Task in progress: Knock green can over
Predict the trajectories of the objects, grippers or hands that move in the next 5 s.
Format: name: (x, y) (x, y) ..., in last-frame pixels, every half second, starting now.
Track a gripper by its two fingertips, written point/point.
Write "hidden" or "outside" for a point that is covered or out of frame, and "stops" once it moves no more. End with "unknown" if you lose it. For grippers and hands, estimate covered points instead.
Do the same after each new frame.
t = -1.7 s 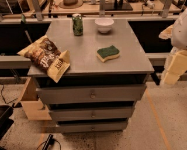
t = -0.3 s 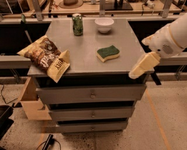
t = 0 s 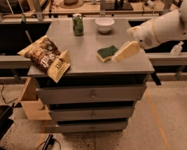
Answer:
robot gripper: (114, 59)/(128, 31) (103, 47)/(121, 19) (96, 42)/(116, 16) (90, 41)/(111, 17) (83, 40)/(103, 19) (77, 37)/(95, 20) (76, 36)/(95, 19) (75, 34)/(94, 18) (70, 30)/(90, 16) (66, 28)/(86, 15) (65, 26)/(82, 15)

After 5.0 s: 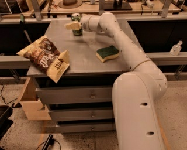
green can: (77, 25) (76, 25) (75, 25) (74, 25) (75, 24) (78, 19) (81, 18) (83, 20) (81, 26) (78, 33) (77, 36)
robot gripper: (65, 26)/(82, 15) (66, 25)/(79, 17) (67, 24)/(75, 18) (68, 24)/(73, 20) (68, 22)/(73, 18) (71, 17)/(77, 13) (74, 16)/(79, 12) (75, 19)/(80, 14) (74, 26)/(78, 20) (71, 35)/(75, 28) (70, 38)/(74, 31)

